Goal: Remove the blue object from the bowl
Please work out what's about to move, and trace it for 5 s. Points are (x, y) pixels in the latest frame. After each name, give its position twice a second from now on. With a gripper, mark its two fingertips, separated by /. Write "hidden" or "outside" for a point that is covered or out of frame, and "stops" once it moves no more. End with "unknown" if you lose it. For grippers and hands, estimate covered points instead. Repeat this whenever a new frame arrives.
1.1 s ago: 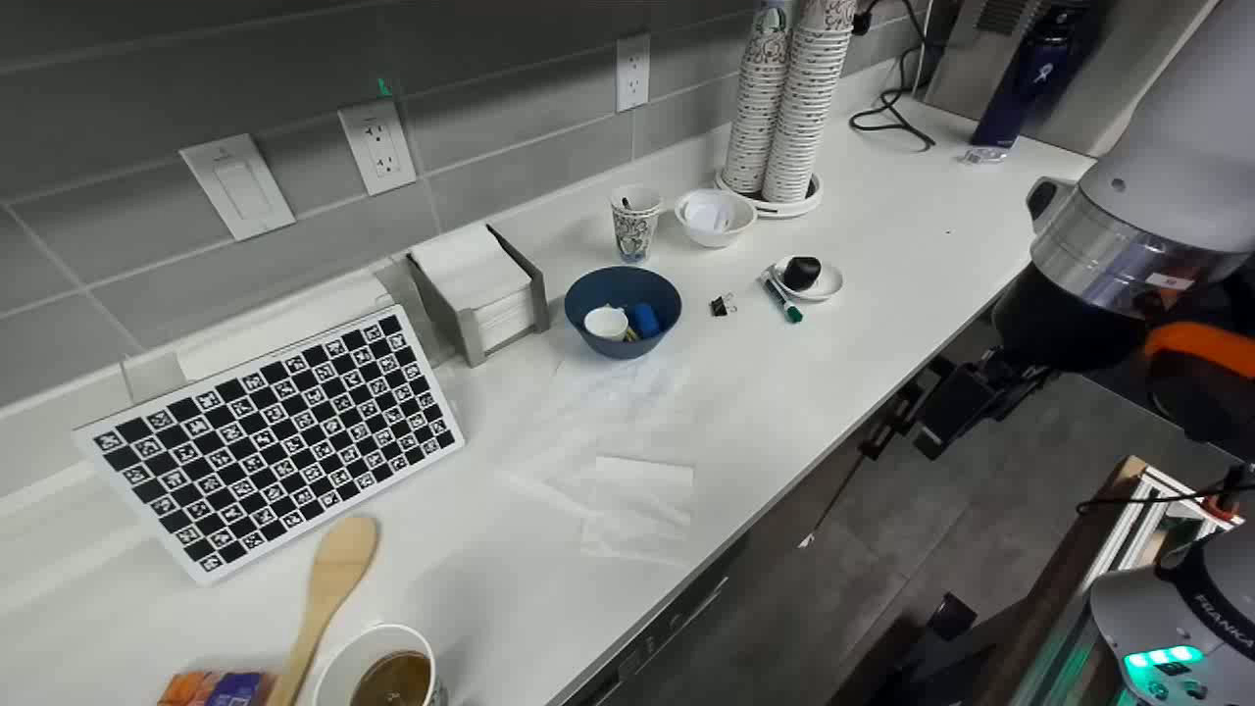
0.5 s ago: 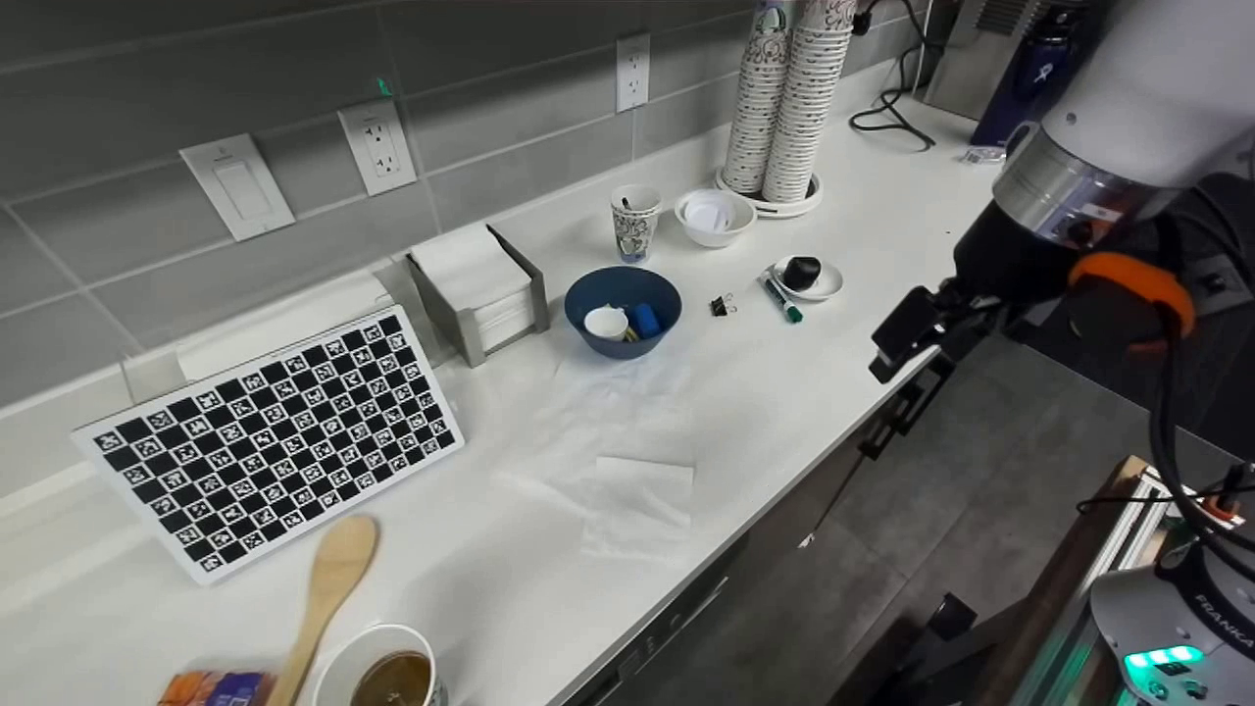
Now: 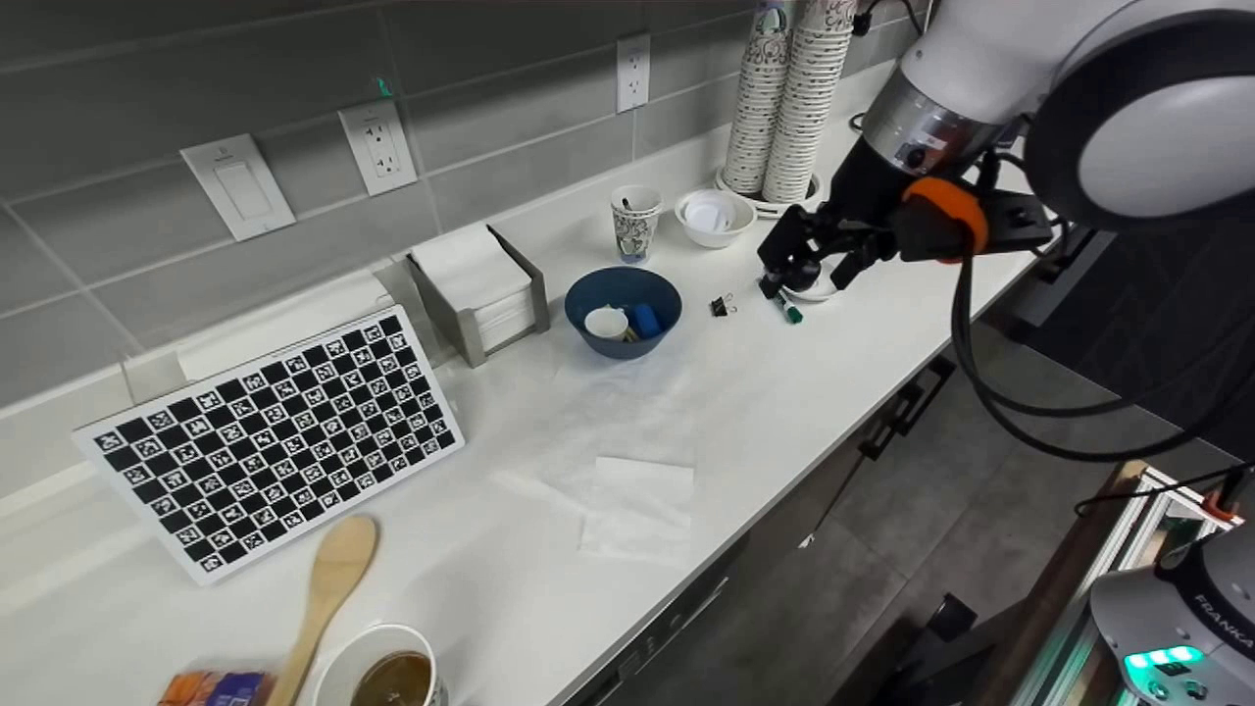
gripper: (833, 281)/(768, 289) (797, 267)/(739, 277) (767, 254)/(707, 259) (723, 257)/(661, 268) (692, 267)/(630, 278) (688, 275)/(630, 290) (685, 285)/(631, 303) (667, 289)/(622, 308) (667, 295)/(629, 312) (664, 307)/(628, 324) (655, 320)/(636, 328)

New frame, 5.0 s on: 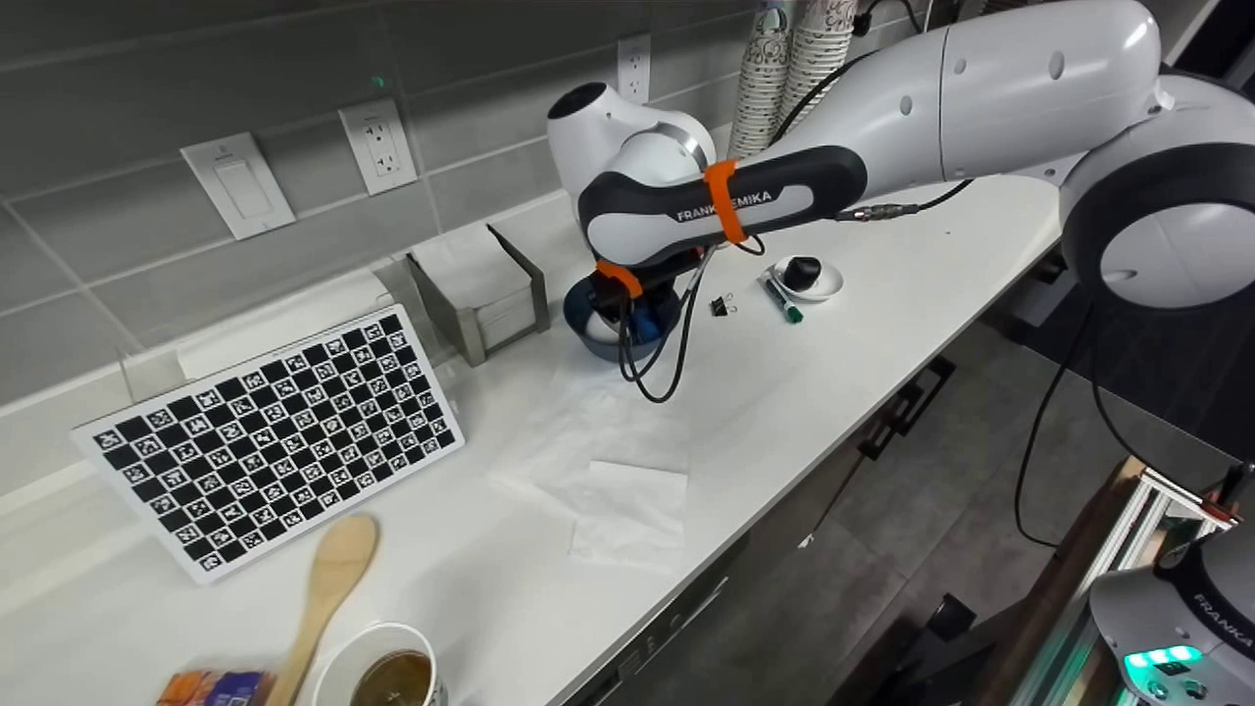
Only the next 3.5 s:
small blue block: (641, 322) (633, 316) (629, 266) (673, 228) (720, 253) (750, 278) (760, 290) (757, 292)
yellow wrapped candy: (627, 333) (619, 326) (615, 273) (659, 236) (704, 261) (736, 287) stops
gripper: (655, 320)/(636, 328) (641, 309)/(622, 316) (637, 257)/(616, 262) (689, 216)/(668, 220) (730, 248)/(709, 250) (763, 278)/(744, 275) (764, 283)/(725, 274) (770, 252)/(714, 243)

